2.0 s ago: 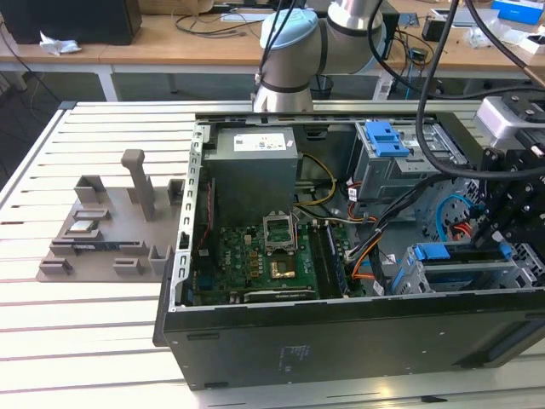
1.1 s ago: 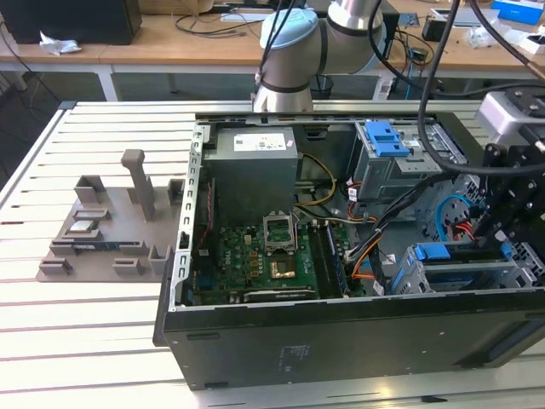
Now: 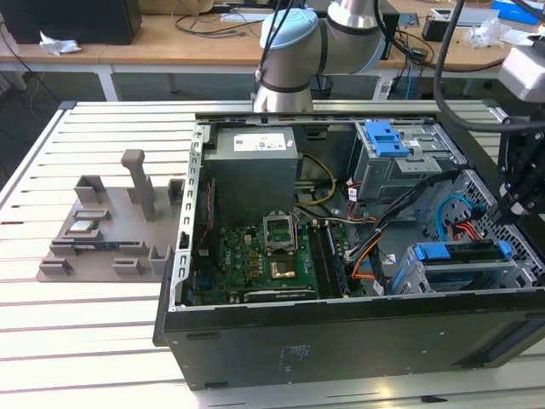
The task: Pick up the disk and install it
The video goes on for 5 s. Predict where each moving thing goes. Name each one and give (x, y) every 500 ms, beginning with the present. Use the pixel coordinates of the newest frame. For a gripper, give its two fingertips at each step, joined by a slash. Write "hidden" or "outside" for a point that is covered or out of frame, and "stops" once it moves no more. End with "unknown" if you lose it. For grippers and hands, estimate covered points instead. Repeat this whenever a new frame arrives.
black robot gripper: (490, 215)/(496, 222) (498, 203)/(503, 210) (499, 201)/(504, 209) (499, 201)/(504, 209) (491, 200)/(501, 215) (479, 199)/(496, 223) (474, 202)/(489, 224) (474, 206)/(485, 223) (473, 216)/(477, 222) (471, 220)/(476, 227) (468, 227)/(473, 234)

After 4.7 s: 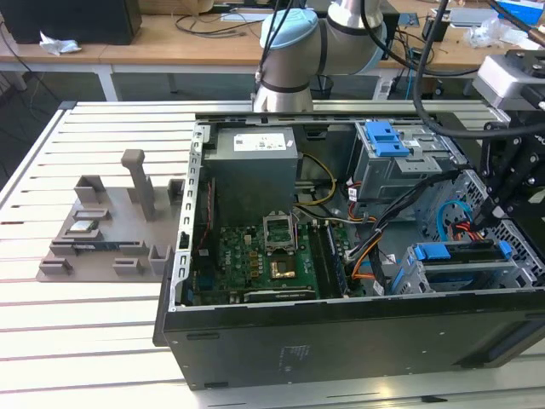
black robot gripper: (470, 223)/(474, 230) (467, 229)/(472, 236) (465, 234)/(469, 241) (462, 238)/(466, 244) (460, 242)/(464, 248) (462, 243)/(466, 248) (464, 244)/(468, 250) (464, 246)/(468, 251) (461, 244)/(465, 249) stops

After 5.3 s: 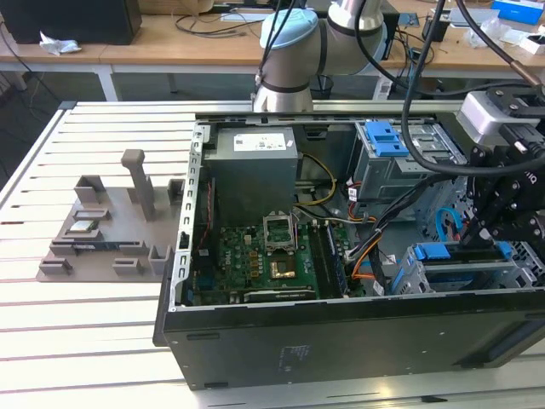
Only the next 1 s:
black robot gripper: (460, 243)/(464, 249) (465, 234)/(470, 242) (477, 213)/(484, 224)

